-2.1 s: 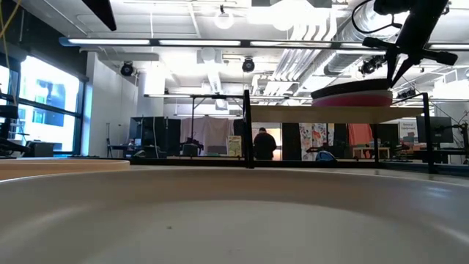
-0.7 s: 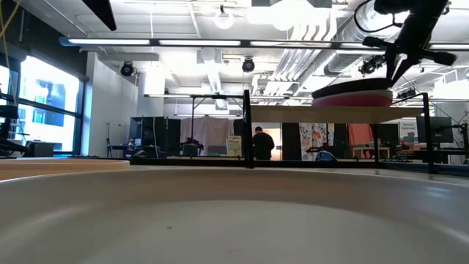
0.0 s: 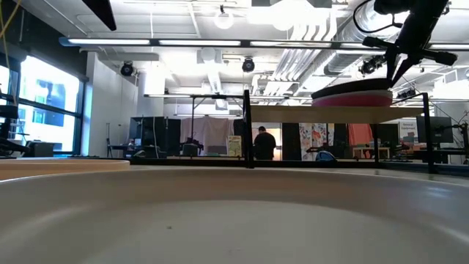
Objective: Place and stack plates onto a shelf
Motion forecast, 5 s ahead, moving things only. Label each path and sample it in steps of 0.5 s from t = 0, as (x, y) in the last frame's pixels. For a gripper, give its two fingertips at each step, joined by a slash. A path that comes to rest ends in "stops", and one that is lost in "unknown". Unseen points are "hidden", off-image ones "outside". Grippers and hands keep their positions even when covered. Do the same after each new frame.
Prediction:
robot's left gripper: (116, 30)/(115, 31) (116, 30)/(115, 31) (116, 30)/(115, 31) (116, 30)/(115, 31) (116, 30)/(115, 31) (116, 30)/(115, 31) (133, 23)/(134, 23) (149, 13)/(151, 13) stops
robot's right gripper: (389, 86)/(389, 86) (386, 85)/(393, 87) (386, 65)/(396, 69) (367, 36)/(371, 46) (381, 9)/(382, 24) (392, 6)/(395, 23) (423, 16)/(421, 36) (468, 43)/(456, 62) outside outside outside

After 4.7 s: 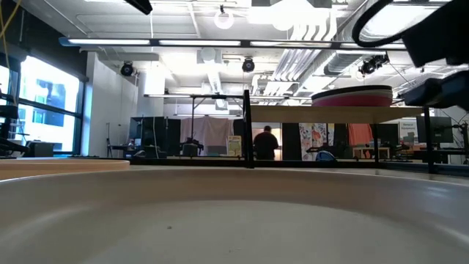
orange plate: hidden hidden hidden hidden (445, 114) (375, 73) (287, 72) (278, 63) (283, 78) (285, 90) (286, 94)
robot's right gripper: outside outside outside outside outside (386, 79)/(386, 79) (319, 75)/(319, 75) (309, 58)/(309, 58) (311, 76)/(311, 76) (310, 89)/(310, 89) (308, 99)/(308, 99)

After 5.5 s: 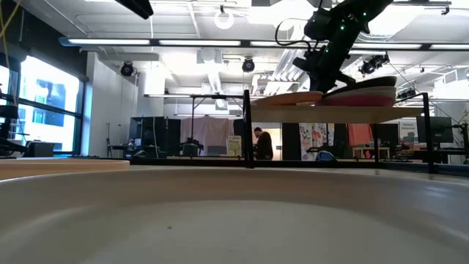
peach plate: (56, 169) (56, 169) (56, 169) (56, 169) (56, 169) (56, 169) (56, 169) (56, 169) (58, 168) (70, 163) (82, 158)
robot's left gripper: (148, 18)/(152, 16) (148, 20)/(152, 18) (148, 20)/(152, 18) (148, 20)/(152, 18) (136, 28)/(140, 24) (107, 70)/(111, 65) (98, 93)/(102, 86) (84, 126)/(87, 120) (75, 165)/(78, 162) (65, 182)/(67, 182) (70, 174)/(70, 174)
robot's right gripper: (310, 102)/(310, 102) (308, 98)/(308, 98) (305, 102)/(305, 102) (302, 100)/(307, 101) (287, 63)/(291, 68) (283, 41)/(286, 48) (285, 33)/(289, 41) stops

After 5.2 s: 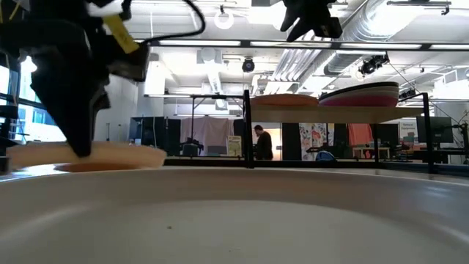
peach plate: (86, 156) (137, 116) (187, 76) (208, 58) (211, 54) (214, 53) (217, 56) (220, 58) (237, 63) (255, 68) (271, 75)
robot's left gripper: (82, 158)/(82, 158) (113, 103)/(113, 103) (158, 62)/(158, 62) (165, 60)/(165, 60) (170, 58)/(170, 58) (175, 55)/(174, 55) (177, 59)/(173, 59) (176, 61)/(169, 58) (194, 17)/(190, 12) (194, 19)/(193, 20) (194, 37)/(195, 40)
robot's right gripper: (284, 33)/(288, 41) (282, 40)/(287, 46) (276, 56)/(282, 62) (264, 51)/(270, 58) (259, 54)/(265, 61) (260, 59)/(261, 60) (261, 60)/(261, 60) (266, 64)/(266, 64) (273, 70)/(273, 70) (286, 68)/(286, 68) (298, 78)/(298, 78)

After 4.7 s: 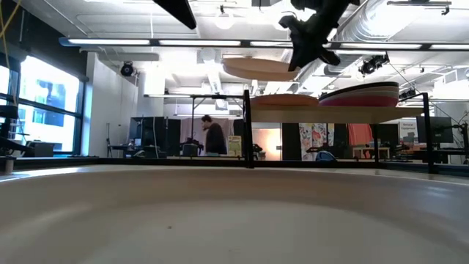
peach plate: (262, 70) (277, 79) (281, 87) (283, 89) (284, 90) (286, 92) (285, 94) (285, 95) stops
robot's left gripper: (195, 26)/(195, 28) (192, 42)/(194, 45) (190, 48)/(192, 51) stops
robot's right gripper: (291, 73)/(291, 73) (304, 80)/(304, 80) (308, 87)/(308, 87) (310, 89)/(310, 89) (309, 89)/(309, 89) (305, 87)/(309, 89) (297, 75)/(301, 79) (295, 72)/(299, 76) (301, 83)/(305, 87) (299, 84)/(303, 88) (291, 75)/(295, 79)

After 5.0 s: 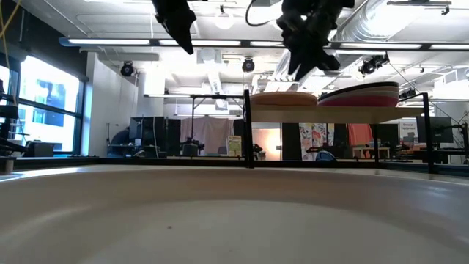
robot's left gripper: (190, 50)/(192, 53) (190, 50)/(192, 53) (190, 50)/(192, 53) (190, 50)/(192, 53) (170, 64)/(172, 65) (115, 85)/(115, 84) (53, 85)/(46, 84) (17, 71)/(3, 63) (11, 68)/outside stops
robot's right gripper: (291, 75)/(295, 79) (275, 79)/(280, 84) (277, 89)/(282, 92) (286, 95)/(291, 97) (280, 69)/(284, 74) (286, 53)/(290, 60) (300, 36)/(303, 44) (292, 21)/(295, 32) (284, 86)/(289, 94) (297, 141)/(300, 146) (308, 180)/(310, 182)

